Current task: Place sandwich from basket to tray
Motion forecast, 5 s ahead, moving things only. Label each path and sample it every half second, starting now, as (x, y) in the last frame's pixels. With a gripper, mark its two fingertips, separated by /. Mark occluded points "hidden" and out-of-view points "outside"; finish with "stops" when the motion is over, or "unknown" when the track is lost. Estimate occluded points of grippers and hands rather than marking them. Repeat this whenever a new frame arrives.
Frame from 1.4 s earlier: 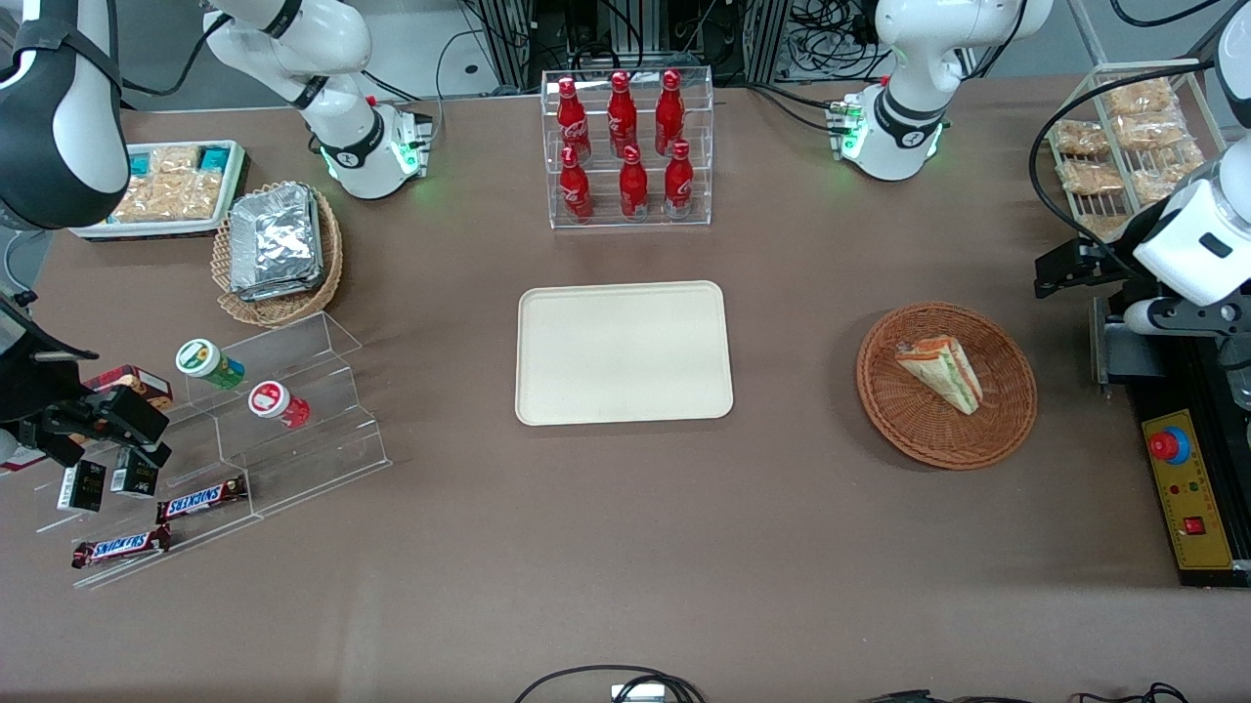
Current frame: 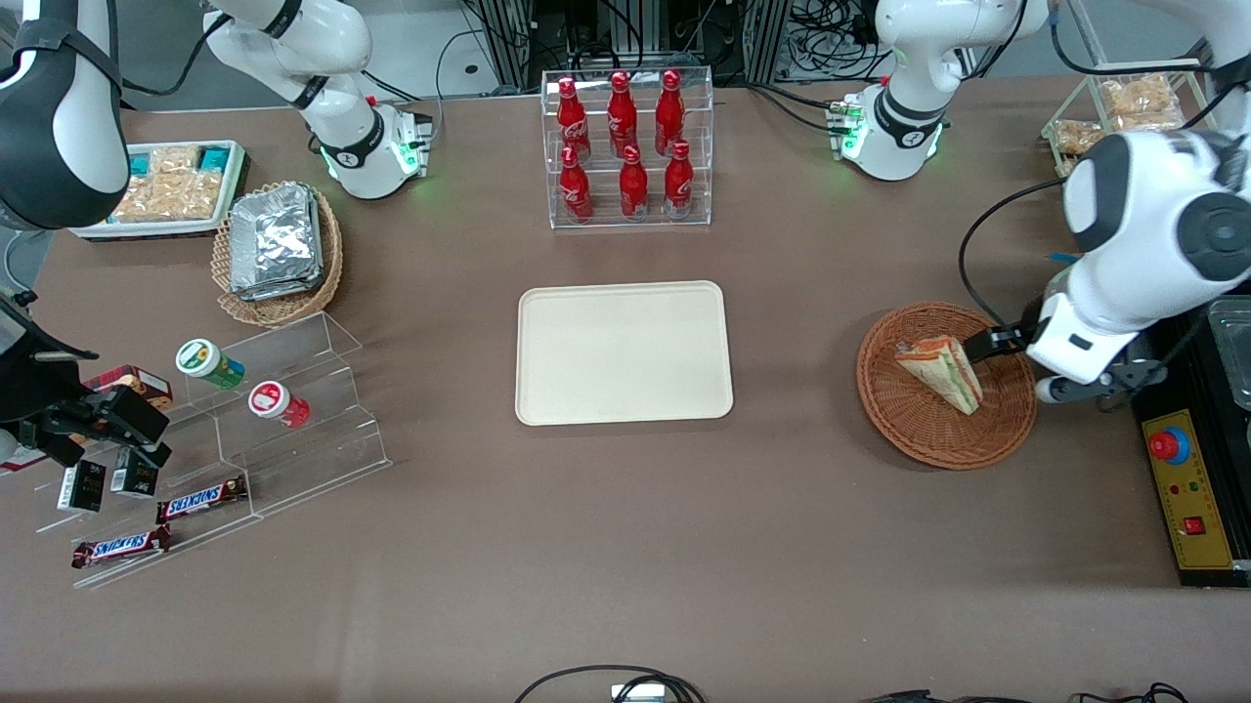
wrapped triangular sandwich: (942, 371) (942, 371) (942, 371) (942, 371) (942, 371) (947, 376) (964, 374) (910, 383) (802, 370) (730, 345) (687, 335)
gripper: (974, 357)/(1036, 344) (943, 360)/(995, 339) (925, 360)/(970, 338) (920, 366)/(963, 343) (924, 370)/(958, 351) (936, 368)/(951, 359) (969, 363)/(979, 358) (908, 365)/(921, 362) (789, 338)/(802, 338) (717, 315)/(729, 317) (676, 311)/(687, 313)

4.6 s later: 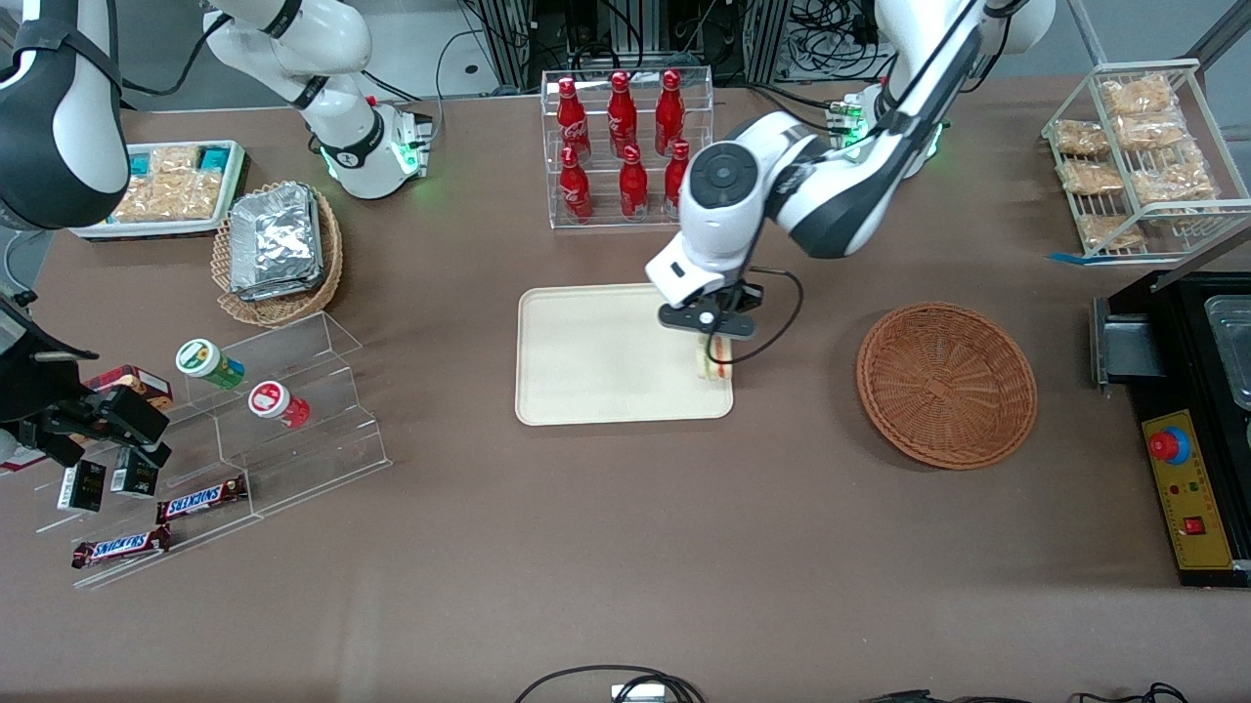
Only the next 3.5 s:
wrapped triangular sandwich: (715, 340) (679, 334) (680, 334) (680, 334) hidden (680, 334) stops
gripper: (705, 313)/(716, 315) (672, 311)/(682, 312) (676, 316)/(684, 317) (657, 313)/(694, 319) (665, 343)/(720, 342) (752, 383)/(813, 368) (860, 381)/(929, 363) (971, 336)/(1050, 328)

